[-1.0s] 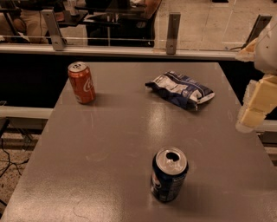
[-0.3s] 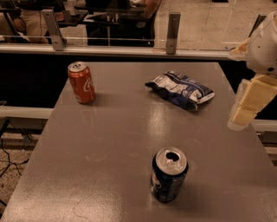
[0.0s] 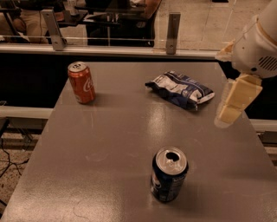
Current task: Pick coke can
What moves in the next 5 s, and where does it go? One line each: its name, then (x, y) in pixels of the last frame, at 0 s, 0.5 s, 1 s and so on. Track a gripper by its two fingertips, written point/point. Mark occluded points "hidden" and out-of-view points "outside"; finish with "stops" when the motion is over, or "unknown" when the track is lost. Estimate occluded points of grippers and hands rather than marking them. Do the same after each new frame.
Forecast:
robot gripper: (221, 124)/(216, 57) (197, 117)/(195, 55) (173, 108)/(174, 51) (148, 99)/(153, 47) (124, 91)/(131, 45) (108, 94)/(116, 49) (93, 97)/(101, 52) (82, 95)/(91, 52) (73, 95)/(83, 53) (73, 91)/(80, 66) (75, 86)/(81, 67)

